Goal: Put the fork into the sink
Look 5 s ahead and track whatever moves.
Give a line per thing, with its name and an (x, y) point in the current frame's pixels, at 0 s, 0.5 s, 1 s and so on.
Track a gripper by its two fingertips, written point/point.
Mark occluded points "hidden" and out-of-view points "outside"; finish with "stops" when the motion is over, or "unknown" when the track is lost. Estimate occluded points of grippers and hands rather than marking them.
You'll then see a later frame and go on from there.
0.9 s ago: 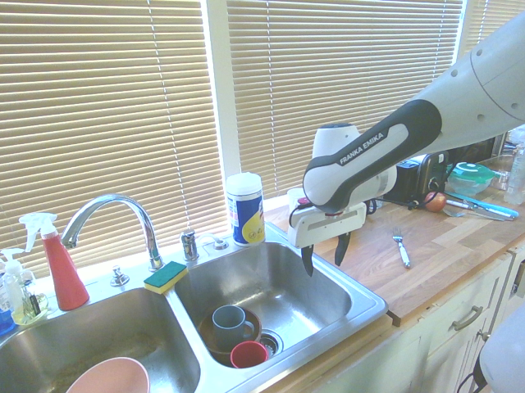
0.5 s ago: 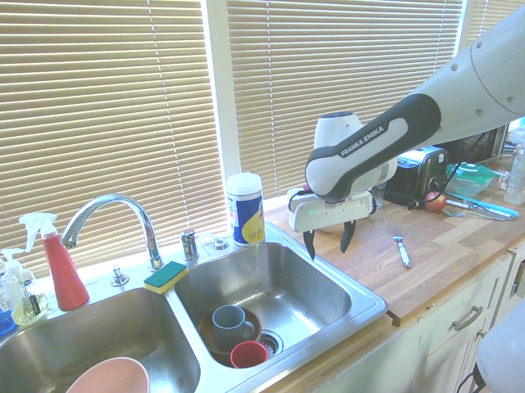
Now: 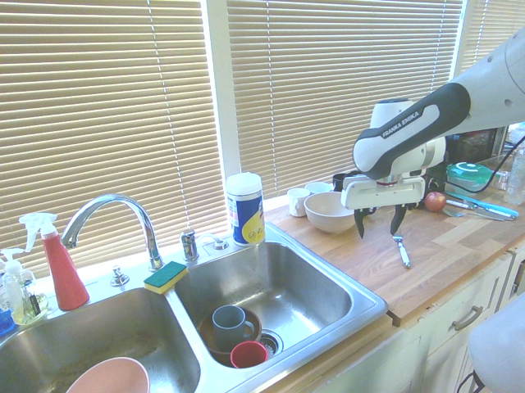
silver fork: (402, 248) (402, 248) (402, 248) (402, 248) (402, 248) (397, 234) (366, 204) (299, 225) (266, 272) (258, 303) (260, 314)
robot gripper: (362, 238)/(392, 234) (396, 251)/(427, 251) (395, 255)/(425, 255) (391, 256)/(414, 256) (398, 257)/(409, 257) (397, 242)/(404, 242) (368, 213)/(374, 213) (304, 235)/(311, 233) (273, 284)/(279, 281) (261, 315)/(267, 312) (261, 324)/(268, 321)

